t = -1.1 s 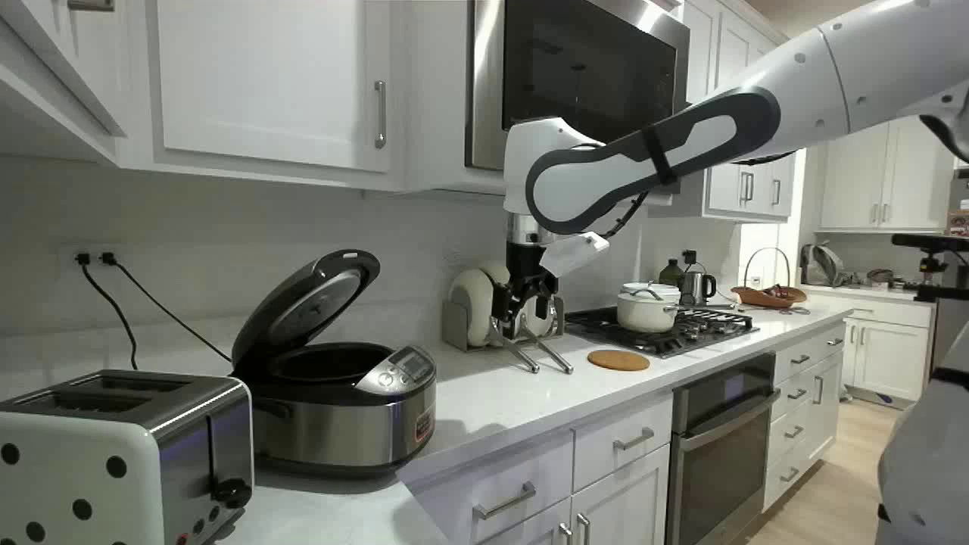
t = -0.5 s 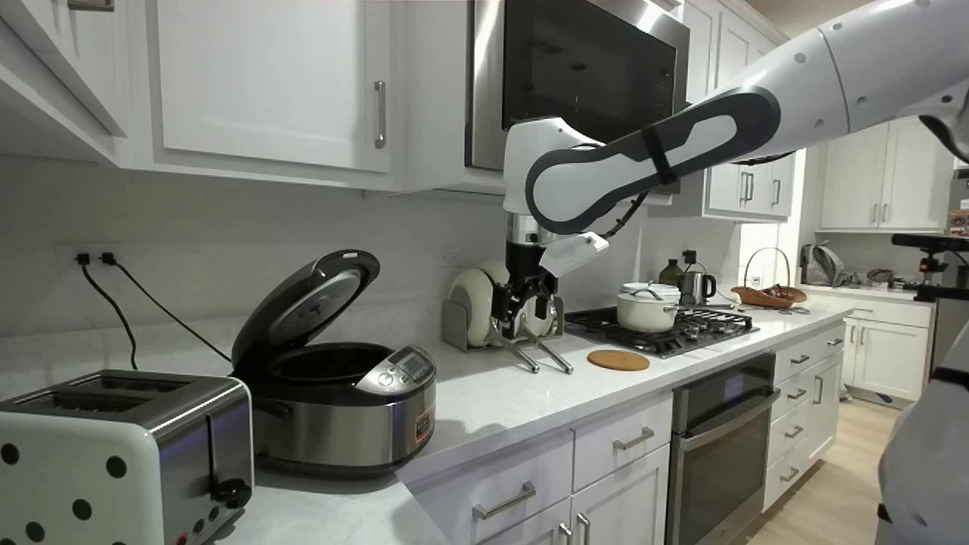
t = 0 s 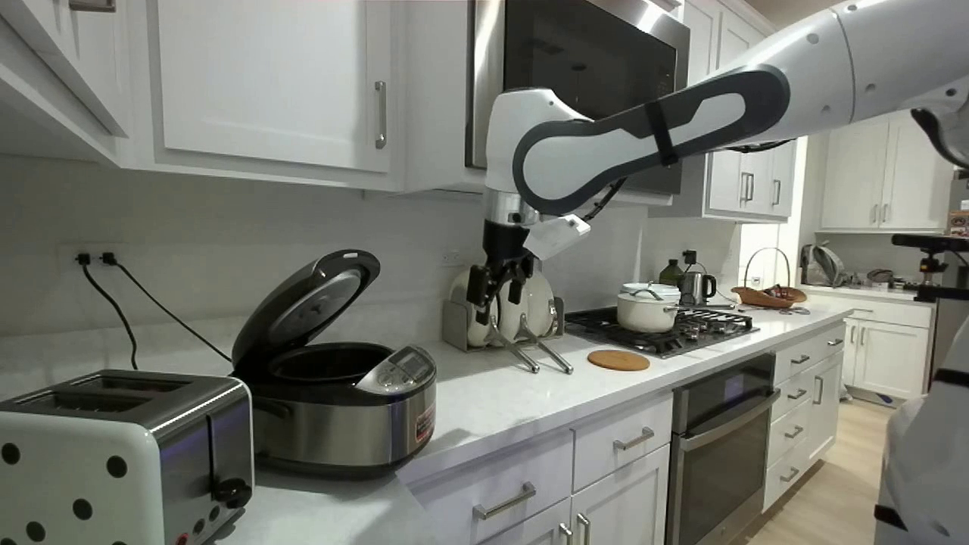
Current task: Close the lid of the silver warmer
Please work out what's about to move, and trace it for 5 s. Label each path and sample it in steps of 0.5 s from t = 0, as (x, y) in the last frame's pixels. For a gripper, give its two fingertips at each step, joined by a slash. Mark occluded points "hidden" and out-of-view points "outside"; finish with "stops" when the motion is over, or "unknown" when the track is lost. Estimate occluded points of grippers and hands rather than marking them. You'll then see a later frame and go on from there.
gripper: (511, 301)/(482, 320) (465, 261)/(444, 273) (407, 238)/(402, 241) (353, 223)/(352, 223) (324, 215)/(324, 216) (306, 232)/(305, 232) (310, 239)/(309, 239) (331, 244)/(330, 244) (351, 247)/(351, 248) (354, 250)/(354, 251) (357, 281)/(357, 281)

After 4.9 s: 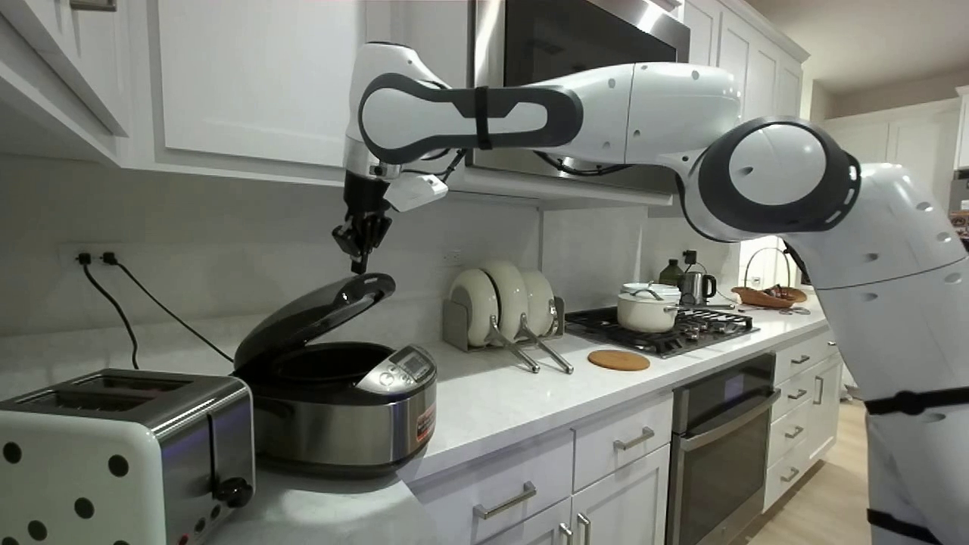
dark lid of silver warmer: (310, 319) (317, 338) (321, 352) stops
gripper: (358, 270)/(358, 271) (362, 305)/(362, 305) (370, 329)/(370, 329) (371, 331)/(370, 331) (371, 332)/(370, 332) (377, 332)/(367, 339) (383, 313)/(356, 330) (374, 270)/(342, 284) (395, 220)/(360, 226) (433, 188)/(396, 193) (483, 184)/(446, 193)

